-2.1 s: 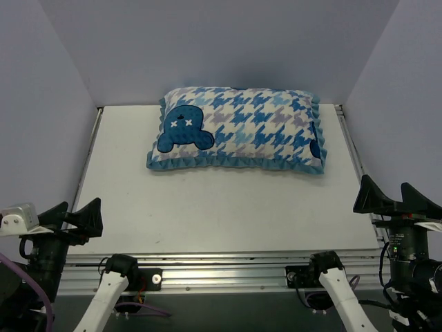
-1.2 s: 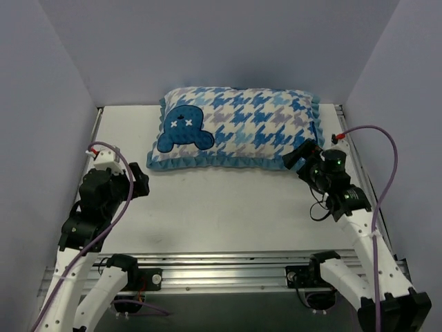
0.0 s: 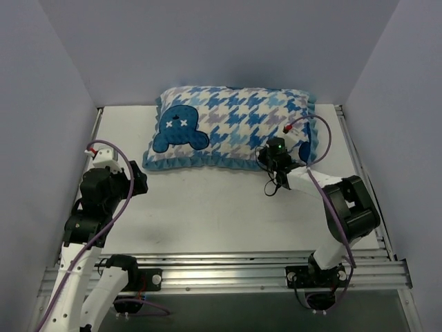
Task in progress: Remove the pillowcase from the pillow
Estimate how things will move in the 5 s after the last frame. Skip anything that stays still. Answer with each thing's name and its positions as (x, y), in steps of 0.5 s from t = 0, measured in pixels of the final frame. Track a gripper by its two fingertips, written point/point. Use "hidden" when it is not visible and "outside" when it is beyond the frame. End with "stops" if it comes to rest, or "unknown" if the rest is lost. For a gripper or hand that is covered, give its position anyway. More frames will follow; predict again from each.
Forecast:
blue ruffled pillowcase: (233, 129) (213, 165) (206, 182) (203, 189) (193, 206) (197, 204) (202, 202) (255, 167) (256, 171) (233, 196) (232, 197)
robot's left gripper: (122, 179)/(145, 175) (122, 178)/(146, 174) (123, 179)/(147, 175) (127, 179)/(150, 176) (135, 181)/(157, 179) (143, 185)/(164, 183) (146, 186)/(166, 184) (128, 179)/(151, 176) (123, 179)/(146, 175) (118, 178)/(142, 173) (145, 162)/(167, 160)
robot's right gripper: (260, 151)/(262, 152) (200, 212)/(210, 211) (227, 150)/(253, 152) (209, 192)/(231, 184) (227, 167)/(252, 165) (207, 179)/(226, 178) (213, 177)/(214, 177) (247, 129)/(249, 128) (216, 166)/(218, 165) (178, 187)/(197, 173) (234, 173)/(263, 168)

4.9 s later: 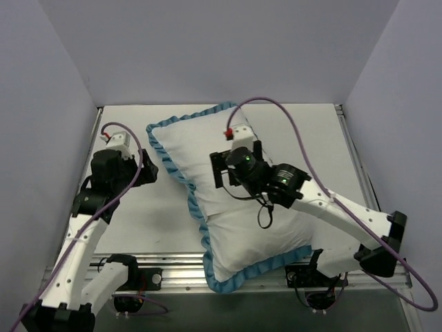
blue ruffled pillowcase: (232, 197) (232, 197) (209, 193) (188, 190) (188, 192) (186, 193) (186, 193) (177, 194) stops
robot's left gripper: (135, 171)/(157, 168) (200, 132)/(221, 135) (170, 160)/(189, 152) (144, 178)/(165, 168) (179, 165)/(202, 164) (181, 179)/(203, 175) (179, 181)/(199, 175) (197, 163)/(219, 169) (234, 158)/(252, 172) (238, 169)/(248, 178) (242, 177)/(242, 177)
robot's right gripper: (216, 172)/(244, 164) (263, 190)/(291, 193) (243, 196)/(267, 198) (228, 165)/(253, 164) (236, 162)/(261, 162) (254, 179)/(274, 181) (263, 187)/(267, 188) (250, 184)/(252, 184) (250, 182)/(251, 182) (250, 183)/(252, 183) (251, 176)/(256, 176)

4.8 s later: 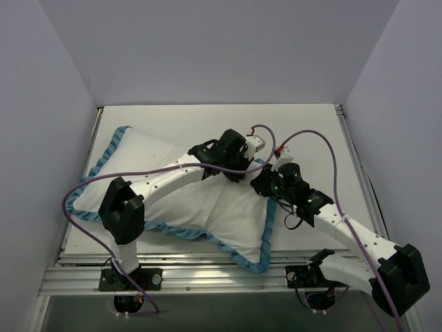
blue ruffled pillowcase: (176, 193) (176, 195) (176, 196) (175, 194) (169, 194) (170, 186) (171, 183) (171, 184) (170, 183) (169, 182) (170, 188)
white pillow: hidden hidden hidden (175, 190) (167, 189) (169, 181) (171, 178) (171, 180) (169, 178) (168, 177) (168, 182)
robot's left gripper: (243, 177)/(243, 177) (241, 180)/(241, 180) (240, 178)/(240, 178) (223, 168)/(223, 168) (203, 166)/(203, 166) (220, 145)/(220, 145) (213, 128)/(234, 136) (227, 162)/(237, 171) (231, 163)/(231, 163) (229, 161)/(229, 161) (214, 138)/(214, 138)
robot's right gripper: (251, 182)/(254, 182) (251, 170)/(257, 170) (254, 175)/(256, 175) (266, 173)/(268, 173) (260, 176)/(262, 177) (256, 169)/(267, 171) (239, 193)/(258, 193) (238, 198)/(257, 200) (230, 180)/(249, 184) (242, 185)/(244, 186) (264, 202)/(266, 203)

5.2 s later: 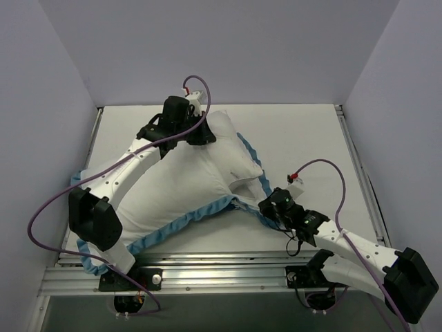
blue ruffled pillowcase: (170, 190) (175, 191) (175, 192) (193, 176) (197, 172) (195, 170) (198, 170) (213, 173) (217, 173) (219, 173) (241, 166)
white pillow: (168, 183) (171, 186) (171, 188) (191, 171) (196, 167) (193, 164) (198, 164) (220, 171) (224, 173) (225, 173) (237, 169)
robot's left gripper: (215, 138)/(215, 138) (219, 146)/(234, 148) (165, 181)/(186, 176) (181, 149)/(201, 144) (185, 184)/(205, 183) (202, 206)/(217, 205) (209, 196)/(209, 196) (185, 180)/(185, 180) (170, 179)/(185, 170) (181, 181)/(202, 174) (192, 158)/(212, 153)
robot's right gripper: (260, 204)/(261, 204) (249, 185)/(270, 187) (243, 191)/(262, 188) (246, 192)/(248, 192) (240, 195)/(242, 195) (237, 192)/(239, 192) (239, 188)/(241, 188) (275, 181)/(278, 180) (258, 198)/(277, 190) (266, 181)/(292, 182) (214, 205)/(234, 199)

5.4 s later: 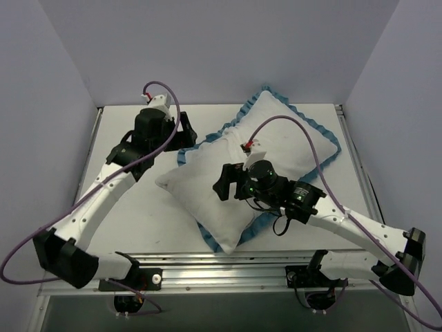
blue ruffled pillowcase: (258, 161) (258, 161) (258, 161) (257, 158) (256, 158) (261, 156) (267, 157) (257, 159) stops
white pillow: (247, 167) (247, 167) (247, 167) (246, 163) (245, 162) (241, 167) (239, 174) (236, 185) (235, 188) stops
robot's left gripper: (174, 138)/(197, 136) (223, 190)/(243, 206) (224, 202)/(234, 207) (222, 190)/(222, 190) (224, 185)/(224, 185) (206, 186)/(206, 186) (187, 200)/(187, 200) (188, 193)/(211, 196) (187, 179)/(209, 180) (204, 180)/(207, 180) (203, 181)/(203, 181)
robot's right gripper: (214, 186)/(236, 182) (258, 179)/(283, 183) (263, 191)/(288, 195) (247, 208)/(269, 208) (242, 208)/(254, 208) (270, 184)/(272, 184) (292, 173)/(294, 175) (288, 161)/(307, 171) (252, 177)/(274, 178) (232, 162)/(255, 157) (214, 160)/(233, 150)

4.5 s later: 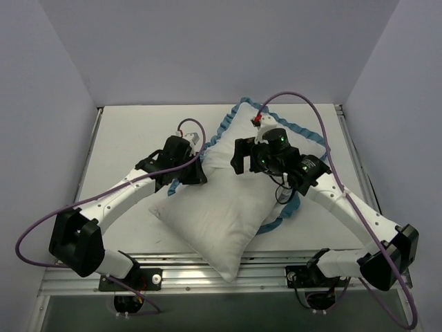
blue ruffled pillowcase: (254, 159) (254, 159) (259, 167) (268, 170) (268, 172) (264, 172) (262, 172) (261, 169) (259, 169) (250, 164) (272, 169)
white pillow: (235, 188) (234, 189) (226, 192) (216, 196) (209, 195) (205, 193) (203, 193) (204, 189) (202, 188) (196, 195) (200, 192)
robot's left gripper: (204, 180)/(207, 180) (203, 181)/(203, 181) (195, 178)/(195, 178) (176, 184)/(176, 184) (164, 171)/(179, 172) (206, 169)/(227, 185) (220, 192)/(238, 209) (225, 192)/(225, 192) (222, 188)/(222, 188) (212, 183)/(212, 183) (196, 183)/(196, 183)
robot's right gripper: (232, 162)/(255, 156) (214, 160)/(233, 150) (242, 141)/(243, 141) (279, 134)/(280, 135) (255, 132)/(265, 134) (264, 145)/(288, 149) (273, 172)/(299, 177) (265, 192)/(286, 195) (245, 199)/(265, 199) (257, 184)/(259, 184) (302, 159)/(304, 160)

